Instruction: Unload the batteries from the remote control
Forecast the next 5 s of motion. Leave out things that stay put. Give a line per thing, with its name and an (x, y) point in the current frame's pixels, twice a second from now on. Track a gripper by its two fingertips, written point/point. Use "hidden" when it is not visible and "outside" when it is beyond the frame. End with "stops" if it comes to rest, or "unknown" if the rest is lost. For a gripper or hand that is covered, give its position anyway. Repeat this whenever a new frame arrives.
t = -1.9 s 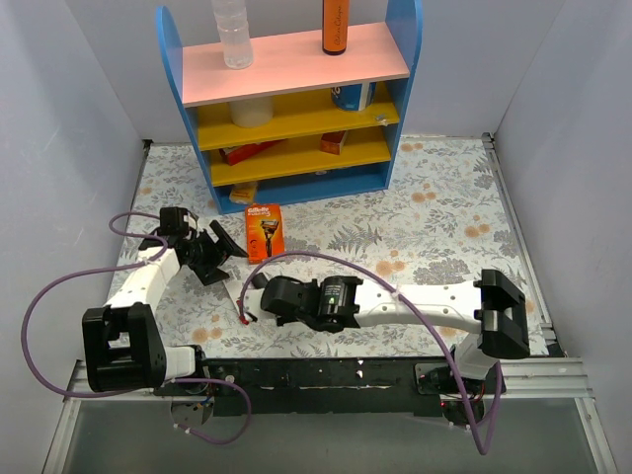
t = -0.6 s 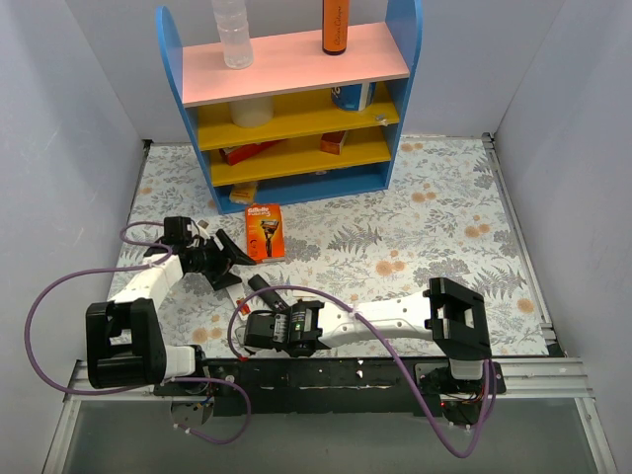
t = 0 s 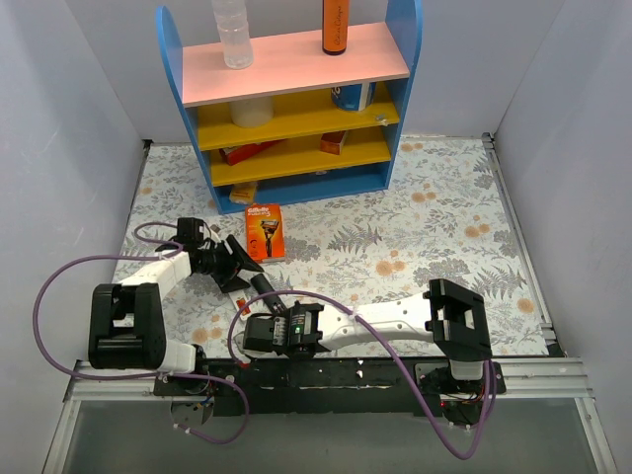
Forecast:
small black battery: hidden hidden hidden (278, 314) (269, 320) (261, 326) stops
small black battery: hidden hidden hidden (282, 311) (282, 311) (282, 311) (282, 311) (285, 308) (289, 300) (294, 288) (295, 285)
thin screwdriver: hidden hidden hidden hidden hidden (302, 304) (304, 318) (302, 322) (310, 314) (316, 300) (324, 292)
robot's left gripper: (250, 284)/(262, 269) (258, 287)/(268, 276) (258, 287)/(268, 277) (258, 288)/(268, 277) (259, 288)/(268, 277) (257, 278)/(269, 266) (250, 271)/(264, 259) (249, 269)/(263, 257) (251, 268)/(265, 256) (255, 271)/(270, 260) (264, 277)/(280, 268)
robot's right gripper: (298, 312)/(298, 311) (301, 310)/(301, 308) (303, 308)/(303, 306) (307, 304)/(307, 303) (310, 304)/(310, 302) (307, 299)/(307, 298) (303, 318)/(304, 316) (305, 325)/(306, 324) (315, 318)/(316, 317) (323, 307)/(324, 306) (332, 294)/(333, 293)

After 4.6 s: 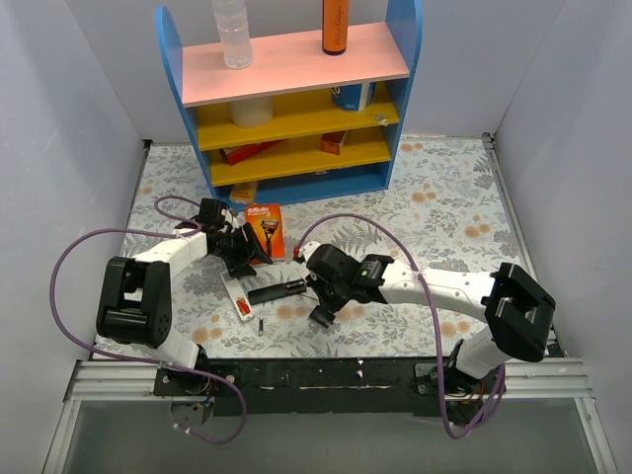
thin screwdriver: (318, 297) (325, 291) (328, 286) (326, 286) (322, 284) (320, 285) (318, 285) (318, 285) (319, 288) stops
robot's left gripper: (256, 272)/(271, 262) (268, 280)/(282, 271) (276, 291)/(289, 281) (279, 295)/(291, 284) (278, 276)/(287, 269) (279, 279)/(286, 273) (283, 279)/(288, 275) stops
robot's right gripper: (324, 303)/(325, 303) (333, 292)/(334, 292) (335, 290)/(336, 289) (331, 289)/(332, 288) (324, 285)/(325, 284) (323, 287)/(324, 286) (320, 287)/(321, 286) (319, 287)/(320, 286) (321, 290)/(321, 289) stops

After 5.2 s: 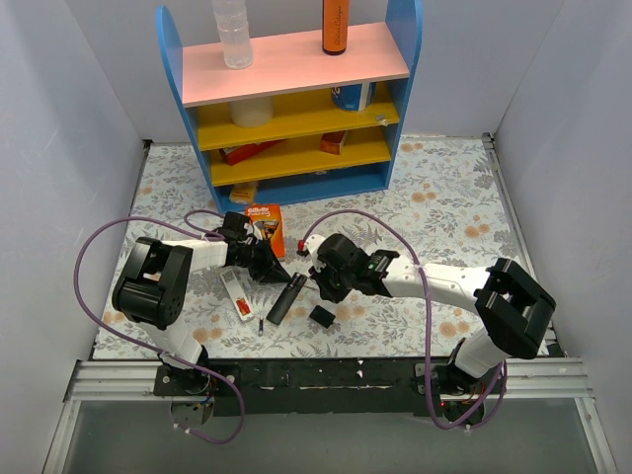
robot's left gripper: (288, 280)/(290, 278) (288, 280)/(290, 278) (289, 281)/(290, 279) (289, 281)/(291, 279) (289, 281)/(291, 279) (289, 280)/(290, 279) (288, 281)/(292, 277) (284, 281)/(292, 274) (280, 279)/(292, 271) (279, 278)/(291, 269) (252, 267)/(281, 250)

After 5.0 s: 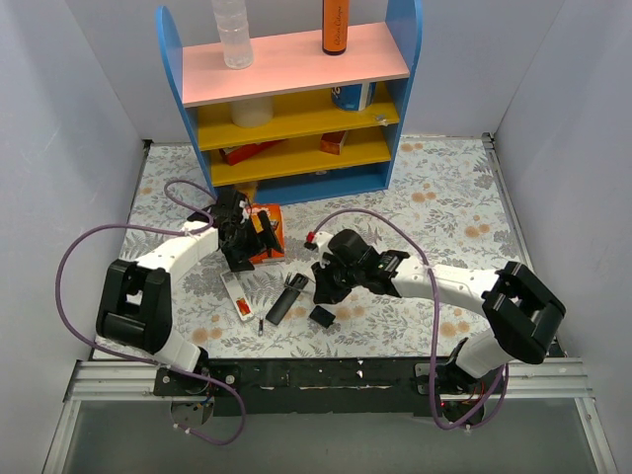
white remote control: (237, 295) (237, 295) (237, 295) (238, 294) (240, 294) (240, 294) (247, 297) (255, 296) stops
thin screwdriver: (314, 294) (288, 298) (282, 302) (284, 301) (286, 300) (283, 299) (277, 296) (277, 289) (286, 281) (287, 280) hidden
robot's left gripper: (253, 267)/(282, 251) (206, 270)/(232, 249) (220, 284)/(242, 266) (234, 284)/(253, 267) (221, 275)/(233, 265) (223, 294)/(228, 290) (237, 295)/(242, 290) (243, 296)/(247, 292) (237, 290)/(242, 284) (242, 290)/(249, 283) (225, 285)/(232, 274)
robot's right gripper: (316, 299)/(316, 298) (293, 303)/(294, 302) (291, 308)/(292, 307) (292, 307)/(292, 306) (293, 306)/(294, 305) (290, 304)/(291, 304) (285, 306)/(286, 305) (285, 298)/(286, 298) (300, 284)/(301, 283) (295, 283)/(296, 282) (280, 302)/(281, 301)

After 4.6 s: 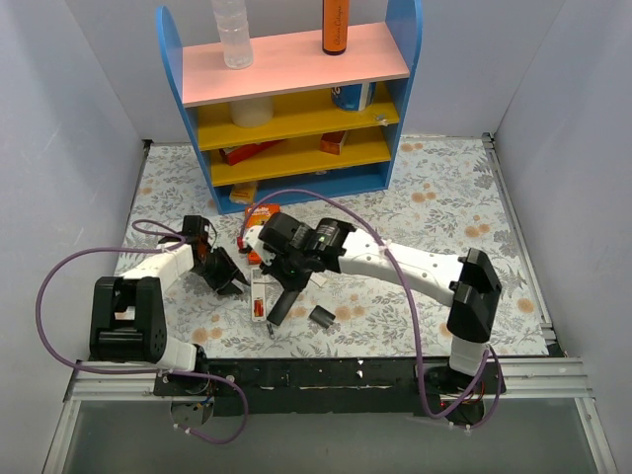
robot's left gripper: (241, 291)/(248, 284) (219, 282)/(226, 270) (221, 281)/(229, 268) (222, 280)/(230, 267) (222, 280)/(230, 267) (225, 283)/(232, 269) (226, 283)/(233, 269) (239, 293)/(245, 278) (250, 296)/(256, 282) (252, 296)/(257, 285) (244, 268)/(253, 254)
robot's right gripper: (287, 287)/(288, 286) (280, 299)/(281, 298) (282, 298)/(282, 296) (278, 306)/(278, 305) (279, 310)/(279, 308) (279, 309)/(279, 308) (281, 311)/(281, 310) (280, 311)/(280, 309) (279, 309)/(279, 307) (270, 304)/(270, 303) (287, 303)/(287, 301)

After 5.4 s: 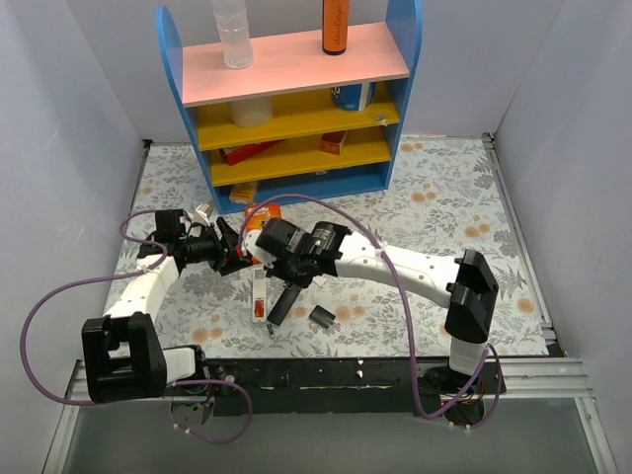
thin screwdriver: (280, 279) (287, 289) (295, 287) (296, 286) (300, 283) (306, 265) (303, 257) (304, 252) (297, 253) (270, 276) (267, 293)
robot's left gripper: (253, 262)/(260, 250) (272, 258)/(279, 259) (284, 267)/(288, 277) (296, 279)/(297, 292) (304, 287)/(304, 290) (308, 269)/(308, 272) (309, 262)/(309, 265) (303, 242)/(312, 261) (245, 218)/(268, 210) (232, 272)/(246, 253) (241, 284)/(251, 268)
robot's right gripper: (296, 279)/(297, 277) (295, 288)/(295, 287) (307, 289)/(307, 288) (305, 288)/(305, 287) (308, 283)/(308, 282) (312, 263)/(314, 251) (310, 251)/(310, 245) (311, 248)/(312, 247) (304, 245)/(304, 244) (270, 267)/(270, 266) (265, 291)/(265, 290)

